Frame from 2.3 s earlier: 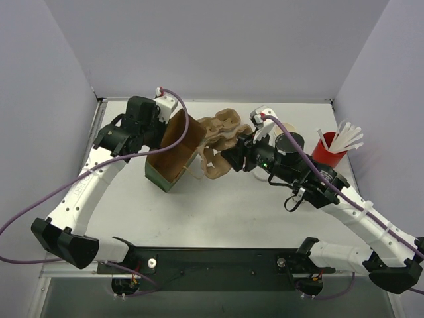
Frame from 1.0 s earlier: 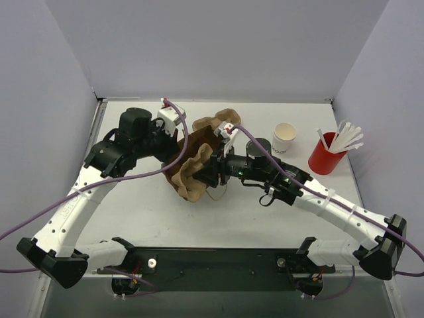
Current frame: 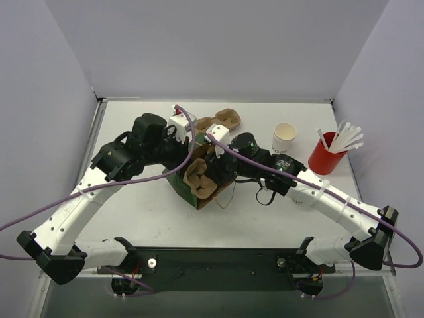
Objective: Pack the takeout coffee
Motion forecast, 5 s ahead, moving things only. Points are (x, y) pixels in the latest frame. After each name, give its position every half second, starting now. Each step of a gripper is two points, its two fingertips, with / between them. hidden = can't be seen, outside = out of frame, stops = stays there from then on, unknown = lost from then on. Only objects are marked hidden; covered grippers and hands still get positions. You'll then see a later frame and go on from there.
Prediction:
brown pulp cup carrier: (201, 176) (204, 175) (204, 173) (199, 175) (194, 175) stops
robot's left gripper: (191, 161)/(191, 161) (187, 162)/(187, 162) (191, 162)/(191, 162) (186, 160)/(186, 160) (178, 156)/(178, 156) stops

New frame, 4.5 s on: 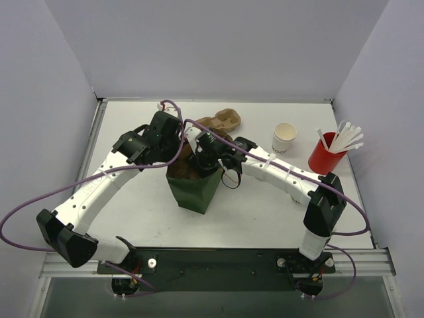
green paper bag: (196, 174) (197, 174) (197, 174) (197, 170) (200, 169) (206, 168) (205, 169) (207, 169) (207, 170) (206, 170) (203, 170)
brown pulp cup carrier: (193, 175) (194, 175) (194, 175) (195, 174) (199, 175) (206, 176) (208, 176) (210, 175) (210, 175) (208, 175) (206, 176)
robot's left gripper: (174, 156)/(174, 156) (175, 156)/(175, 156) (178, 154)/(178, 154) (178, 151)/(178, 151) (180, 147)/(180, 147) (187, 154)/(187, 154) (189, 159)/(189, 159) (189, 160)/(189, 160) (190, 160)/(190, 160) (187, 160)/(187, 160) (181, 158)/(190, 157)
robot's right gripper: (200, 174)/(210, 163) (202, 175)/(214, 161) (203, 174)/(216, 158) (202, 173)/(217, 156) (199, 172)/(214, 156) (197, 161)/(215, 148) (190, 149)/(209, 139) (196, 129)/(218, 125) (218, 133)/(240, 134) (248, 144)/(271, 148) (278, 161)/(299, 168)

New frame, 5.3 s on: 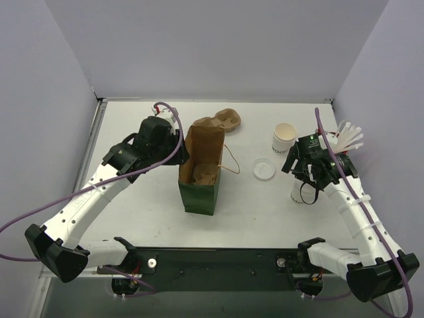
green paper bag: (201, 170) (200, 170) (200, 170) (200, 170) (200, 170) (200, 170) (200, 170) (199, 170) (195, 167) (186, 160) (190, 166)
brown pulp cup carrier: (205, 176) (203, 176) (203, 176) (203, 176) (203, 176) (203, 176) (203, 176) (202, 176) (195, 174) (176, 170) hidden
white lidded coffee cup: (303, 191) (303, 191) (303, 191) (303, 191) (303, 191) (301, 190) (291, 161) (282, 151) (277, 150) (268, 145) (233, 142)
robot's left gripper: (180, 155)/(189, 155) (179, 151)/(189, 152) (179, 151)/(189, 152) (178, 151)/(189, 152) (177, 151)/(188, 152) (178, 150)/(187, 151) (182, 146)/(182, 147) (175, 144)/(182, 146) (180, 147)/(180, 147) (180, 139)/(180, 139) (192, 147)/(192, 147)
robot's right gripper: (289, 170)/(311, 180) (296, 176)/(319, 188) (298, 177)/(321, 189) (298, 177)/(318, 189) (297, 178)/(317, 189) (297, 178)/(315, 188) (287, 150)/(306, 160) (280, 144)/(300, 153) (279, 142)/(298, 150) (268, 138)/(287, 146) (233, 134)/(250, 141)

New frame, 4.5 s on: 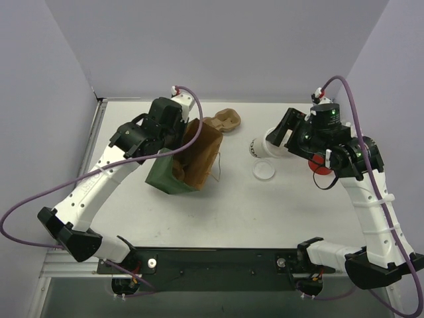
green paper bag: (185, 160) (190, 166) (195, 168) (204, 166) (218, 163) (223, 167) (227, 171) stops
brown pulp cup carrier: (176, 170) hidden hidden (205, 174) (217, 173) hidden hidden hidden hidden hidden hidden
white lidded coffee cup: (268, 145) (233, 142) (220, 146) (220, 152) (226, 158) (230, 160) (227, 166) (224, 172) (225, 174) stops
robot's left gripper: (180, 139)/(180, 139) (192, 147)/(192, 147) (197, 143)/(197, 143) (203, 142)/(203, 142) (217, 140)/(217, 140) (217, 145)/(217, 145) (208, 152)/(208, 152) (203, 155)/(203, 155) stops
robot's right gripper: (269, 138)/(288, 146) (233, 134)/(251, 141) (220, 141)/(237, 147) (218, 145)/(236, 152) (220, 149)/(239, 154) (224, 152)/(244, 156) (216, 158)/(236, 160) (213, 169)/(233, 168) (215, 172)/(235, 169) (214, 175)/(234, 172) (214, 176)/(234, 173)

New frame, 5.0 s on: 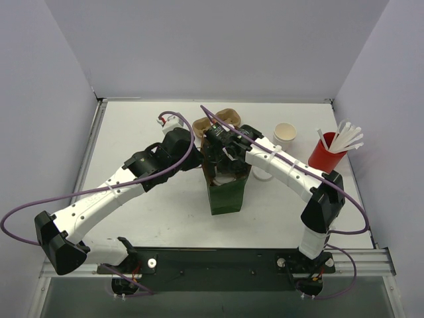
green paper bag: (225, 173) (226, 173) (226, 173) (226, 173) (226, 173) (226, 168) (225, 161) (224, 156) stops

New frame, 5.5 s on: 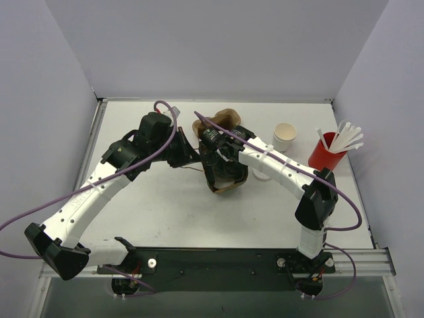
green paper bag: (223, 154) (223, 154) (221, 154) (221, 147) (221, 147) (221, 147) (221, 149) (222, 154) (222, 159) (222, 163) (223, 166)
robot's left gripper: (201, 159)/(201, 159) (200, 160)/(200, 160) (198, 161)/(198, 161) (202, 165)/(202, 165) (197, 171)/(204, 171) (200, 174)/(208, 174) (203, 174)/(212, 175) (202, 174)/(211, 174) (205, 174)/(205, 174) (203, 177)/(203, 177) (204, 180)/(204, 180)
robot's right gripper: (215, 182)/(234, 178) (215, 182)/(234, 178) (215, 181)/(235, 177) (215, 173)/(234, 170) (215, 173)/(234, 170) (215, 174)/(234, 170) (214, 174)/(234, 170) (214, 174)/(234, 170) (214, 174)/(234, 171) (212, 176)/(232, 173) (211, 178)/(231, 175)

